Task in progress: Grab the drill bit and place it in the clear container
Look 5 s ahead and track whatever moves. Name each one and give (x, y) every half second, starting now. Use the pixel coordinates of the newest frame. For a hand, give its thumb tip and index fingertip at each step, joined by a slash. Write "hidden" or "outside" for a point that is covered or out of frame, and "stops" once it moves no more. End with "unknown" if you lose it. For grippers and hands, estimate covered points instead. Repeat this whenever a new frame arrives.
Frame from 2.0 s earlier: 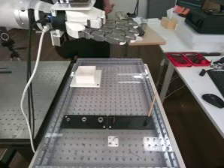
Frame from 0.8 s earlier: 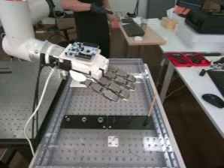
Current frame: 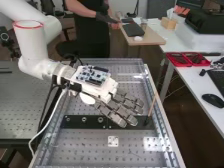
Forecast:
five-fingered robot hand: (117, 95)/(143, 104) (124, 106)/(146, 116) (127, 108)/(144, 115) (129, 111)/(142, 114) (130, 112)/(141, 114) (131, 112)/(141, 113) (131, 112)/(141, 113) (131, 113)/(141, 114) (132, 113)/(139, 114) (132, 114)/(137, 115) (132, 113)/(136, 115)
human hand in black glove on the left: (112, 19)/(119, 22) (114, 22)/(120, 26) (115, 23)/(121, 27) (116, 24)/(121, 28) (116, 25)/(122, 28) (117, 25)/(122, 29) (117, 26)/(123, 29) stops

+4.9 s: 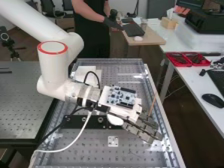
five-fingered robot hand: (132, 114)/(136, 115) (134, 110)/(138, 112) (138, 96)/(143, 97) (138, 55)/(143, 54) (138, 36)/(143, 35) (137, 33)/(143, 32) (137, 46)/(143, 45) (137, 63)/(142, 62) (134, 70)/(141, 68) (131, 66)/(140, 64) (128, 57)/(139, 57)
human hand in black glove on the left: (119, 27)/(124, 29) (119, 23)/(124, 25) (119, 15)/(124, 17) (119, 4)/(124, 5) (119, 2)/(125, 3) (118, 5)/(124, 6) (118, 10)/(124, 12) (118, 16)/(124, 18) (118, 17)/(124, 20) (117, 15)/(123, 17) (115, 10)/(121, 12)
bare human hand on the right: (119, 25)/(118, 31) (120, 25)/(118, 31) (120, 22)/(118, 30) (120, 22)/(118, 29) outside outside outside (120, 22)/(118, 30) (120, 22)/(118, 30) (121, 24)/(121, 30) (124, 27)/(127, 29)

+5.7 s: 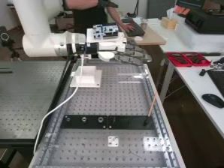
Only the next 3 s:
five-fingered robot hand: (124, 44)/(137, 46) (121, 40)/(135, 45) (120, 36)/(134, 42) (119, 32)/(134, 39) (118, 26)/(134, 37) (118, 17)/(137, 36) (117, 20)/(134, 35)
human hand in black glove on the left: (112, 4)/(118, 6) (111, 2)/(116, 4) (110, 1)/(116, 3) (109, 1)/(115, 2) (109, 0)/(114, 1) outside outside

